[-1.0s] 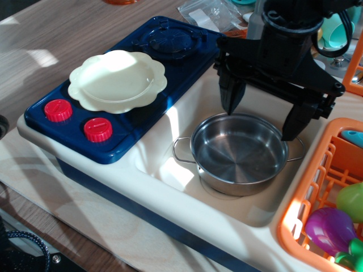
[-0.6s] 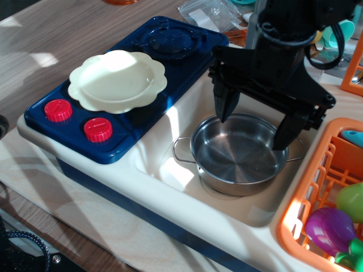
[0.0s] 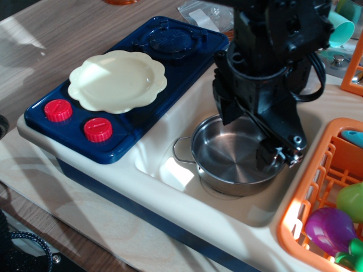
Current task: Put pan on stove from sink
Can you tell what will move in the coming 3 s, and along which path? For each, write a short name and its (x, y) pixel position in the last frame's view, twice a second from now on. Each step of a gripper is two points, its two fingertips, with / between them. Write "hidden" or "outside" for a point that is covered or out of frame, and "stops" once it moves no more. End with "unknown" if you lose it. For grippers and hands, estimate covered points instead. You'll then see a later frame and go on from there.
steel pan: (239, 154) (239, 154) (239, 154) (239, 154) (229, 151) (220, 119) (218, 69)
black robot gripper: (225, 125)/(261, 169) (224, 139)/(250, 190) (218, 151)/(229, 201) (224, 167)/(229, 194) (227, 179)/(230, 187) (230, 148)/(233, 156) (234, 102)/(237, 110)

